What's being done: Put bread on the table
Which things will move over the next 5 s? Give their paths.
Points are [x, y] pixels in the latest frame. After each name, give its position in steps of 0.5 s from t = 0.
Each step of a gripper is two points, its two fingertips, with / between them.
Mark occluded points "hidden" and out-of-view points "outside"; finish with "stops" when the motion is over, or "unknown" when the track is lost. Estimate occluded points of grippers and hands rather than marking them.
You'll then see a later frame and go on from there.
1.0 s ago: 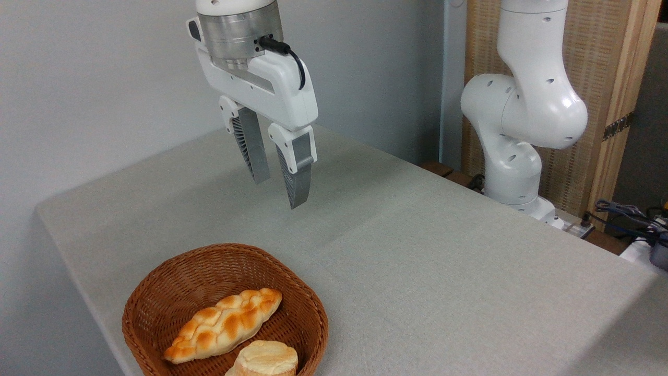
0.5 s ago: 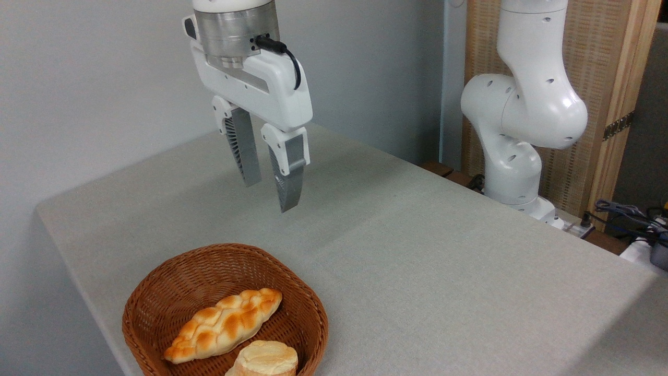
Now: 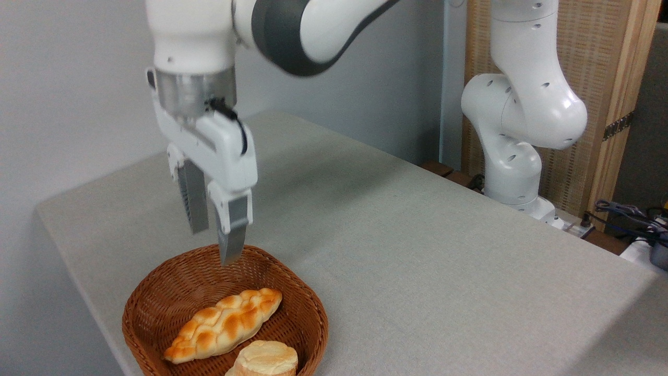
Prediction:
braided golden bread loaf: [223, 326] [223, 326] [223, 327] [223, 328] [223, 327] [241, 301] [273, 259] [305, 216] [323, 213] [334, 230] [333, 227]
white gripper with gray fingers: [199, 231]/[230, 262] [212, 286]/[239, 315] [217, 299]/[239, 323] [222, 311]/[239, 331] [222, 310]/[236, 328] [240, 284]/[252, 300] [270, 243]/[281, 254] [301, 202]/[310, 209] [317, 197]/[328, 206] [316, 198]/[330, 210] [294, 182]/[316, 202]

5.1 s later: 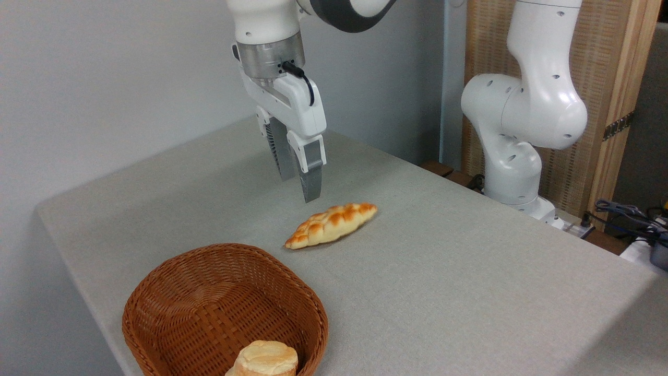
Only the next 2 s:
white gripper with gray fingers: [288, 179]/[312, 200] [250, 173]/[286, 197] [234, 180]/[269, 203] [236, 181]/[271, 203] [240, 182]/[277, 204]

